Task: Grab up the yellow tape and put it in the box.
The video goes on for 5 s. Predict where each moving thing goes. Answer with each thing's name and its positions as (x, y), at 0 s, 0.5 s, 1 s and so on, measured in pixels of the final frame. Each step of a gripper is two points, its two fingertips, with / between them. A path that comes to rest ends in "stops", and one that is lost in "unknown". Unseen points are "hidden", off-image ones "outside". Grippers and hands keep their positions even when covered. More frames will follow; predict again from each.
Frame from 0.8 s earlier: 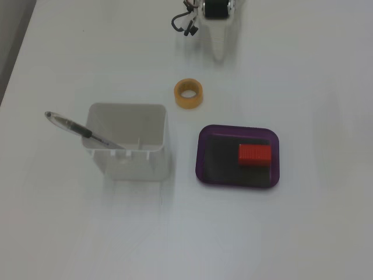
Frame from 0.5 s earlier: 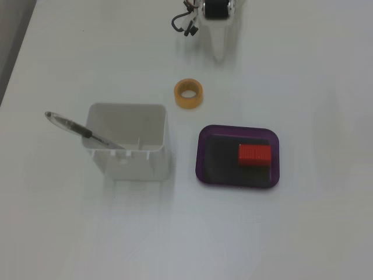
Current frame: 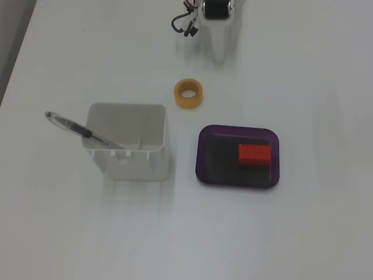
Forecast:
yellow tape roll: (188, 93) (188, 93) (188, 93) (188, 93) (192, 87) (208, 82) (245, 110) (224, 136) (218, 151) (223, 163) (223, 163)
gripper: (220, 56)/(220, 56) (221, 54)/(221, 54) (201, 57)/(199, 60) (201, 73)/(197, 86) (192, 83)/(191, 84) (224, 64)/(224, 64) (248, 102)/(248, 102) (222, 130)/(222, 130) (223, 130)/(223, 130) (222, 114)/(221, 124) (220, 20)/(218, 21)

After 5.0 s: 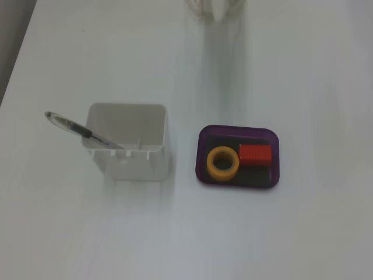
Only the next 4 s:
gripper: (220, 20)/(218, 21) (217, 44)/(215, 44) (218, 61)/(216, 65) (217, 62)/(217, 62) stops

